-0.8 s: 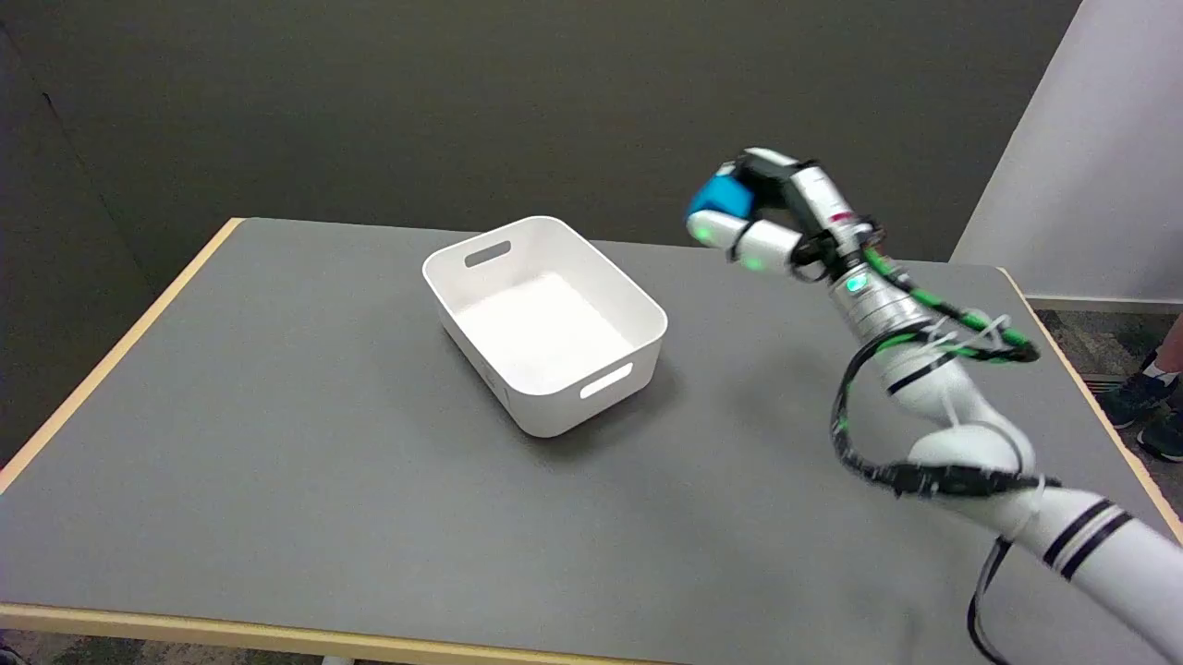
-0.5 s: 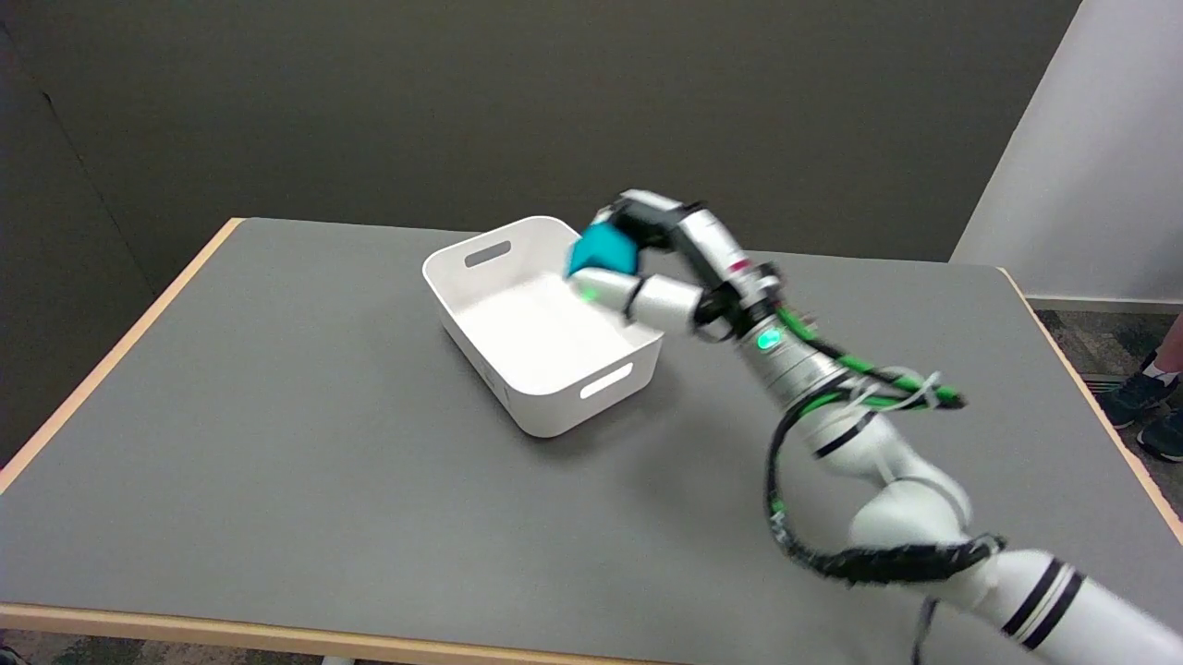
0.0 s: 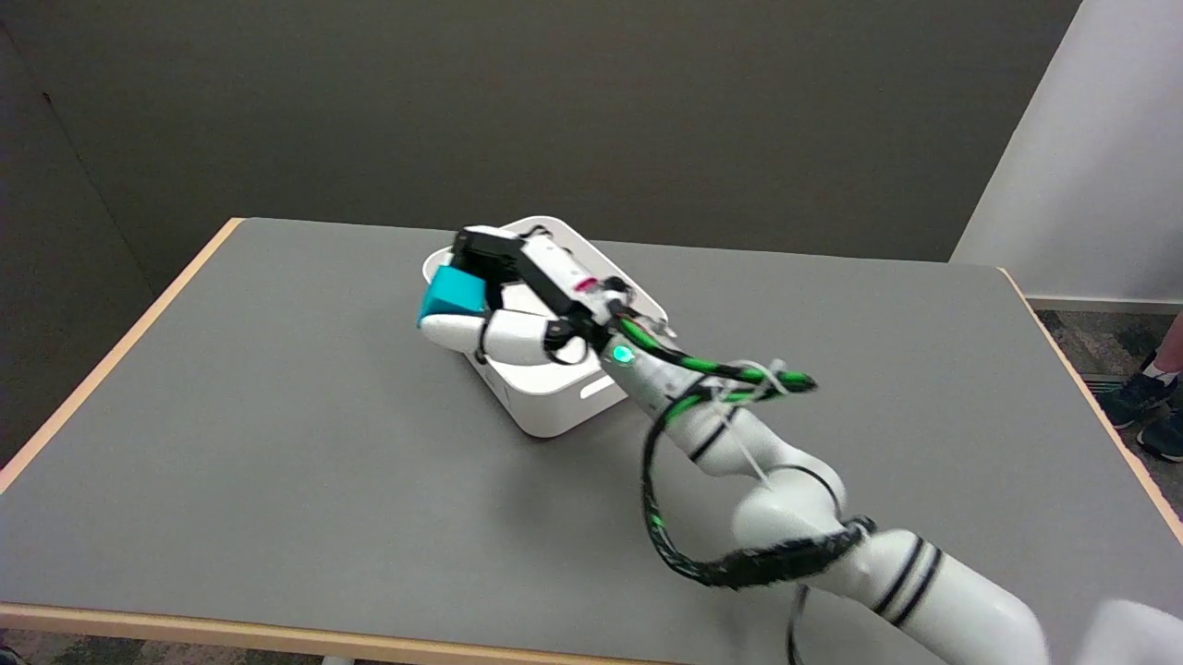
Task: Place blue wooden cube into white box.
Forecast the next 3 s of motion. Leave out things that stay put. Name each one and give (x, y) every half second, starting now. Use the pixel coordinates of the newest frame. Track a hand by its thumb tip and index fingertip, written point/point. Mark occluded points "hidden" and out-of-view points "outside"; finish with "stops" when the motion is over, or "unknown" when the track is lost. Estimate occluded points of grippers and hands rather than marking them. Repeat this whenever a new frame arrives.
blue wooden cube: (453, 299) (473, 257) (513, 275) (553, 294) stops
white robot hand: (425, 327)/(458, 264) (449, 283)/(471, 225) (495, 298)/(514, 248) (542, 314)/(556, 270) (553, 305)/(575, 203) (656, 233)/(697, 137) (898, 224)/(934, 199)

